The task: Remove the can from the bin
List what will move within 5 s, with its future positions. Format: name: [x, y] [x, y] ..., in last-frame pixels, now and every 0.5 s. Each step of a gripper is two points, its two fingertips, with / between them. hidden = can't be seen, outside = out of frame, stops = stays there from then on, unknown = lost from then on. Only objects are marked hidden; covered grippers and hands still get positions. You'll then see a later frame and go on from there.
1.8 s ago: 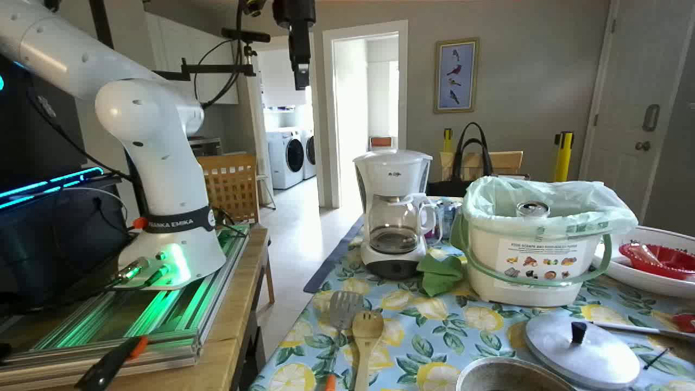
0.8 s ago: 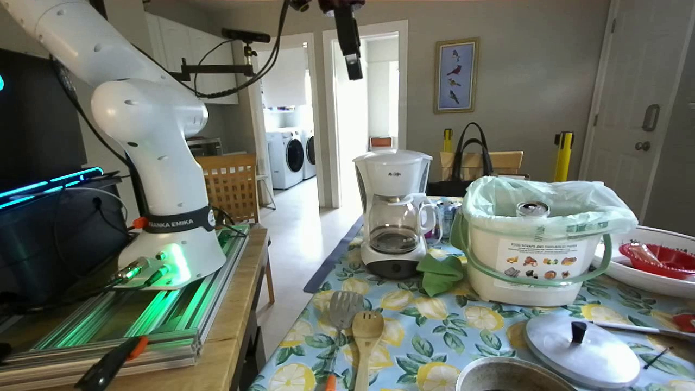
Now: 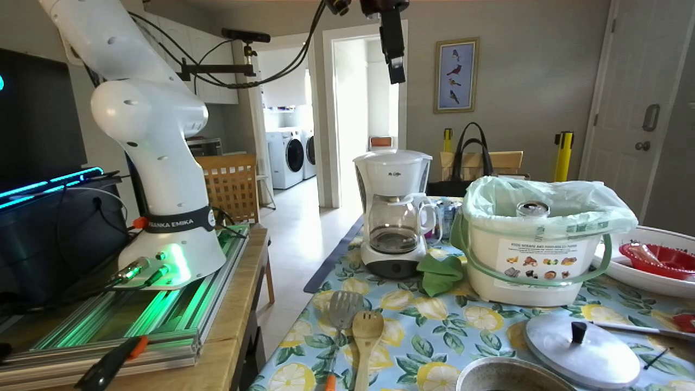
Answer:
gripper: [400, 83]/[398, 84] [435, 93]/[438, 93] [491, 108]/[477, 110] [506, 118]/[485, 119] [525, 120]/[499, 122] [546, 157]/[508, 155] [561, 173]/[515, 171] [560, 192]/[513, 188] [554, 205]/[510, 199] [551, 208]/[514, 203] [543, 208]/[529, 206]

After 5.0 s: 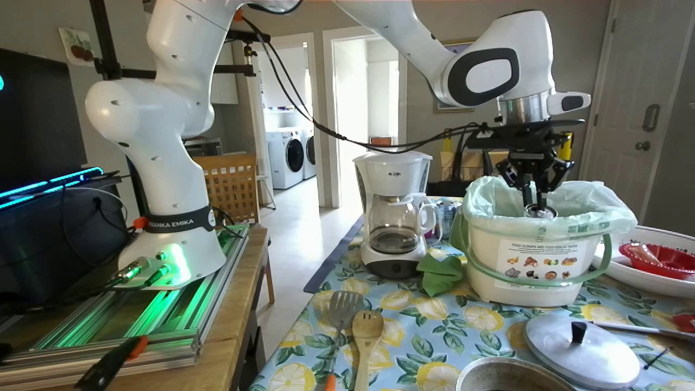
gripper: [543, 208]/[529, 206] [548, 204]/[533, 202] [571, 197]/[530, 194] [582, 204]/[533, 199] [576, 209]/[527, 202] [568, 216]/[530, 210] [557, 213]/[545, 212] [564, 209]/[548, 207] [583, 208]/[539, 203] [578, 212]/[527, 204] [574, 213]/[522, 207]

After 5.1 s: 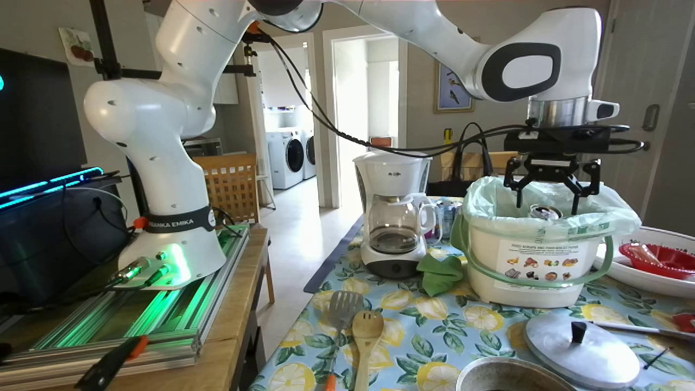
silver drink can: [534, 247] [532, 247] [534, 240] [537, 227] [536, 196] [521, 181] [491, 189] [467, 219] [464, 246] [470, 268] [475, 282]
gripper: [572, 213]/[521, 207] [559, 217]/[521, 212] [556, 216]/[524, 212] [563, 195]/[530, 192] [566, 153]/[532, 154] [554, 132]/[519, 136] [517, 148]/[485, 150] [487, 186]/[458, 184] [478, 218]/[451, 214] [484, 242]/[456, 237] [495, 259]/[466, 253]

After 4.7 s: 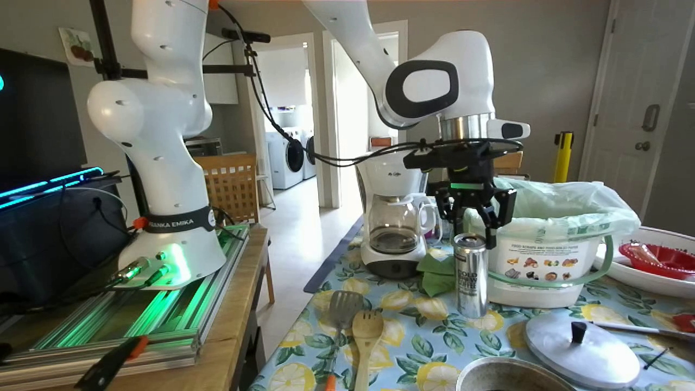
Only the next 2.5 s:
silver drink can: [471, 276] [477, 285] [482, 294] stops
gripper: [490, 247]/[462, 242] [496, 262]/[467, 257] [503, 266]/[468, 260] [516, 255]/[468, 249] [518, 225]/[472, 220] [496, 202]/[457, 194]

